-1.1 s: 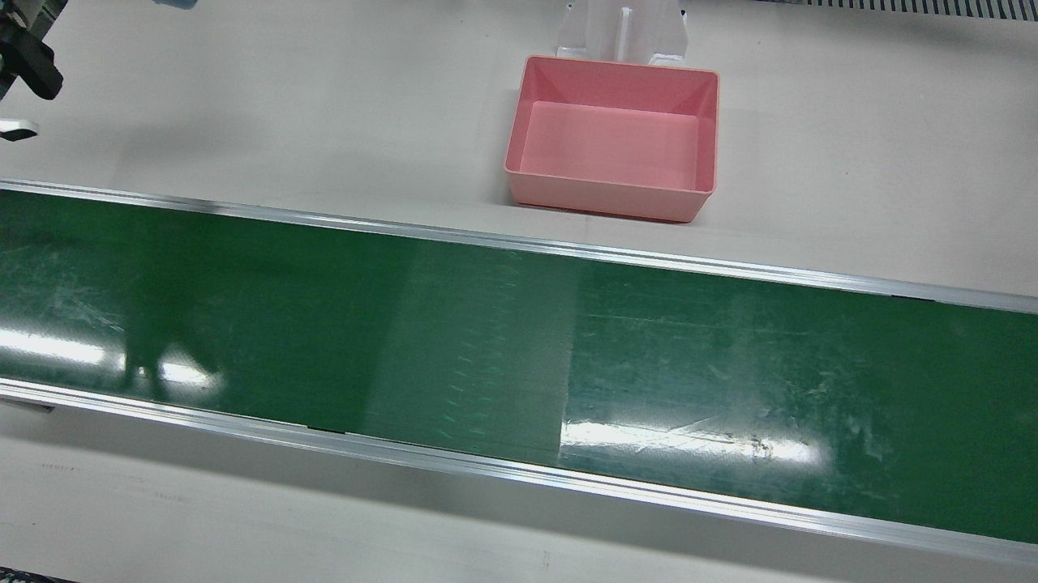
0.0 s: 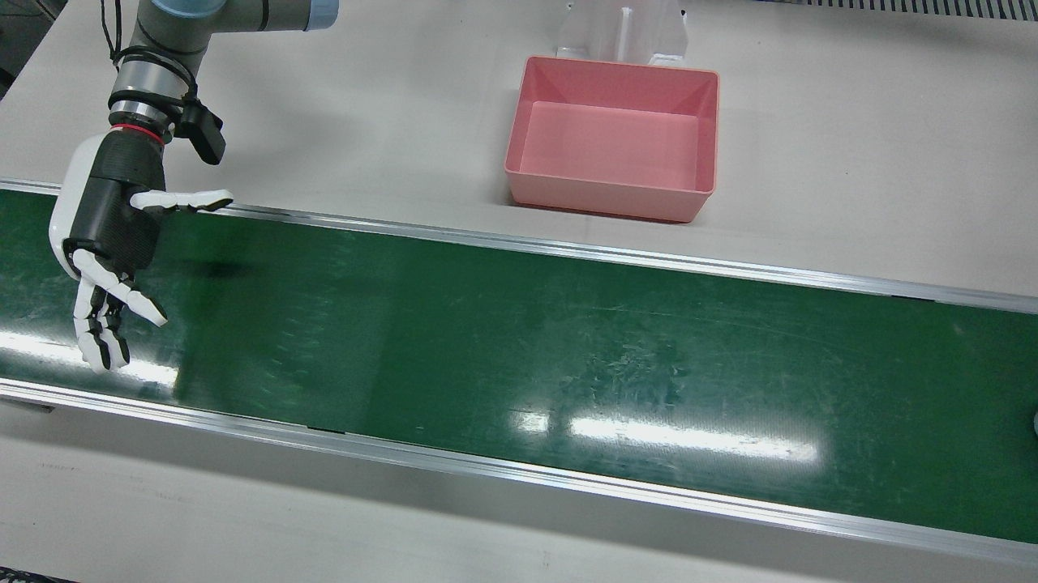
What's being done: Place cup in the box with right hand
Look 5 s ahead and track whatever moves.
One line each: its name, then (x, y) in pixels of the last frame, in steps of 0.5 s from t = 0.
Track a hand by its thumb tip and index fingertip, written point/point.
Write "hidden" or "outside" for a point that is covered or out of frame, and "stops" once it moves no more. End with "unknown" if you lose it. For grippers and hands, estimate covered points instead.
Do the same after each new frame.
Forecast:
light blue plastic cup: (1036, 423) (989, 399) (893, 382) (787, 367) (681, 351) (575, 337) (470, 323) (383, 312) (304, 302) (224, 292) (232, 233)
five-fingered robot hand: (232, 199)/(164, 322) (250, 212)/(183, 333) (265, 223)/(199, 341) (280, 234)/(214, 349) (295, 245)/(229, 356) (303, 246)/(239, 355) (305, 241)/(241, 355) (295, 247)/(233, 354) (281, 259)/(222, 350) (266, 270)/(211, 346) (291, 214)/(250, 286)

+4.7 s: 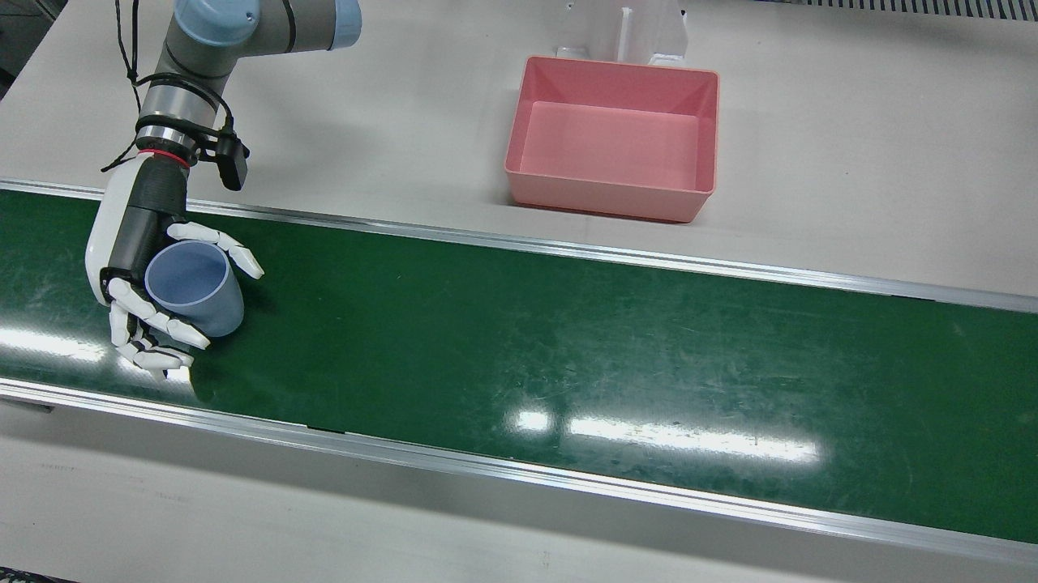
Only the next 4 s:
light blue plastic cup: (196, 288) (251, 203) (322, 141) (424, 119) (526, 97) (582, 120) (592, 156) (587, 157) (582, 159)
five-fingered robot hand: (261, 274)/(208, 345) (307, 183)/(273, 255) (368, 115)/(354, 187) (457, 87)/(460, 158) (546, 59)/(567, 129) (593, 29)/(616, 114) (524, 23)/(529, 127) (325, 58)/(302, 165) (136, 91)/(86, 201)

